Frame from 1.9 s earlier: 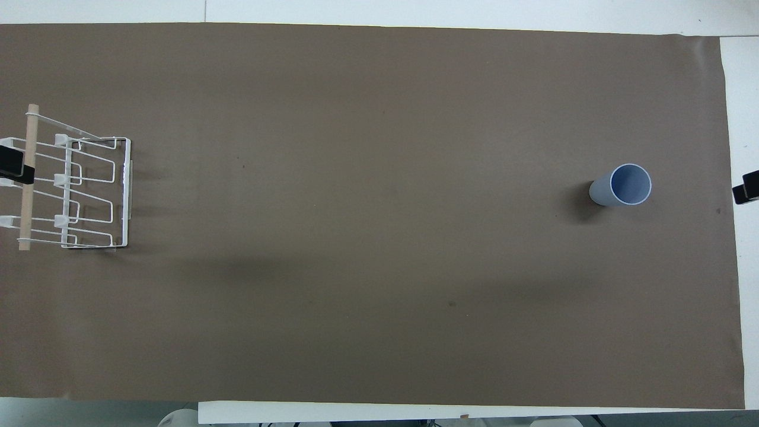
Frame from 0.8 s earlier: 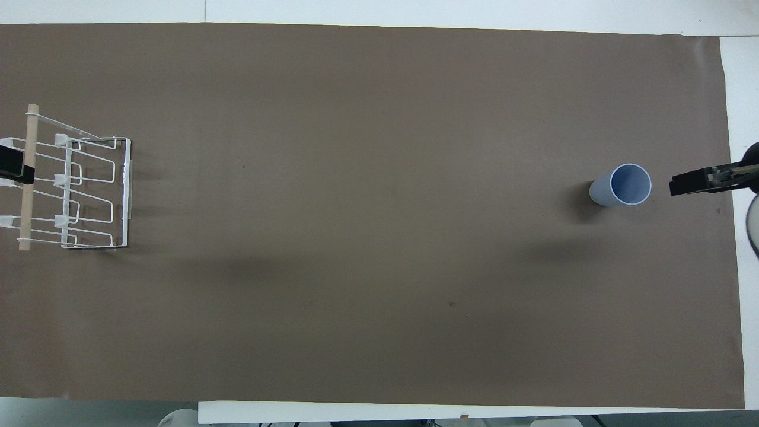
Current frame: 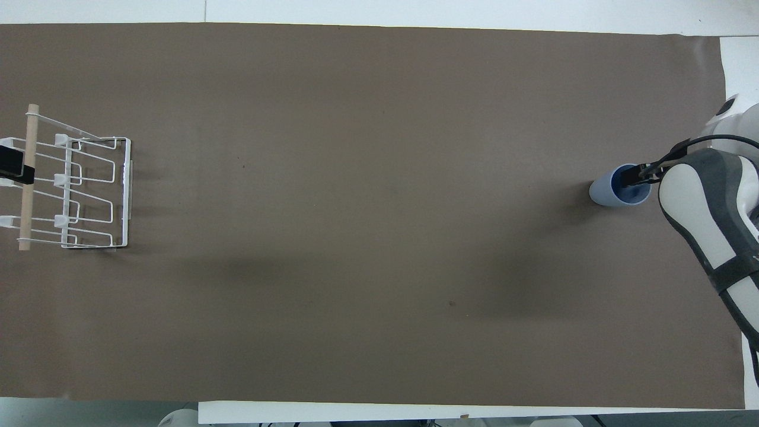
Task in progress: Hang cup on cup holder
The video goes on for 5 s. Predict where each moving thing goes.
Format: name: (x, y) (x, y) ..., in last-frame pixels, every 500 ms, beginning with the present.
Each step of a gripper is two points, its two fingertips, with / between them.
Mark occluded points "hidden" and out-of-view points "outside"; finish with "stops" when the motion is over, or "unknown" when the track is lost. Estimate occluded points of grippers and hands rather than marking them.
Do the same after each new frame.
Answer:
light blue cup: (621, 186) (621, 186) (613, 182) (533, 158) (381, 166) (286, 190) (253, 206) (253, 210) (255, 209) stops
robot's left gripper: (25, 176)/outside (24, 180)/outside (22, 181)/outside (44, 171)/outside (121, 158)/(79, 214) (169, 152)/(161, 223) (238, 183)/(226, 252) (242, 182)/(237, 246) (247, 182)/(245, 242) (262, 183)/(260, 238) (265, 184)/(262, 235)
robot's right gripper: (669, 173)/(627, 179) (648, 174)/(627, 178) (639, 178)/(637, 179) (551, 157)/(549, 157) (394, 169)/(393, 168) (289, 206)/(288, 205) (270, 218)/(269, 216) stops

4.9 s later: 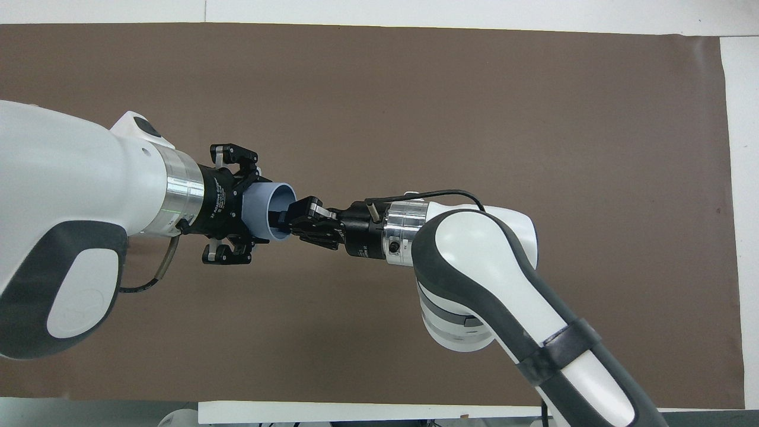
light blue cup: (259, 210) (272, 213) (199, 201) (145, 192) hidden (30, 140) (24, 132) (27, 126) (36, 123) (59, 134) (83, 147)
robot's left gripper: (265, 184)/(262, 235) (280, 185)/(276, 237) (232, 181)/(224, 231) (123, 166)/(108, 211) (63, 149)/(44, 188) (49, 135)/(37, 174) (32, 123)/(21, 164) (30, 114)/(18, 155) (33, 108)/(20, 148) (54, 111)/(39, 152) (45, 102)/(35, 149)
robot's right gripper: (273, 219)/(272, 218) (289, 218)/(273, 202) (332, 187)/(313, 159) (446, 175)/(426, 157) (626, 169)/(588, 169) outside/(713, 177) outside/(731, 196) outside/(723, 198) outside/(731, 203) outside/(731, 206) outside/(724, 207)

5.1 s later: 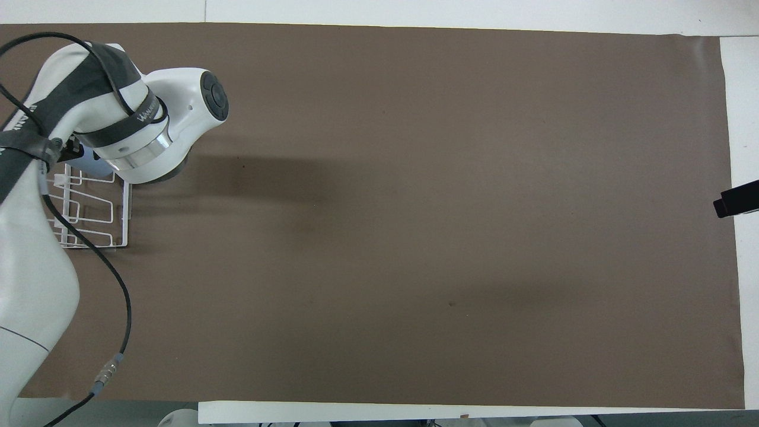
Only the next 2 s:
robot's left gripper: (41, 95)/(28, 143) (32, 124)/outside (35, 142)/outside (48, 167)/outside (76, 184)/(13, 189)

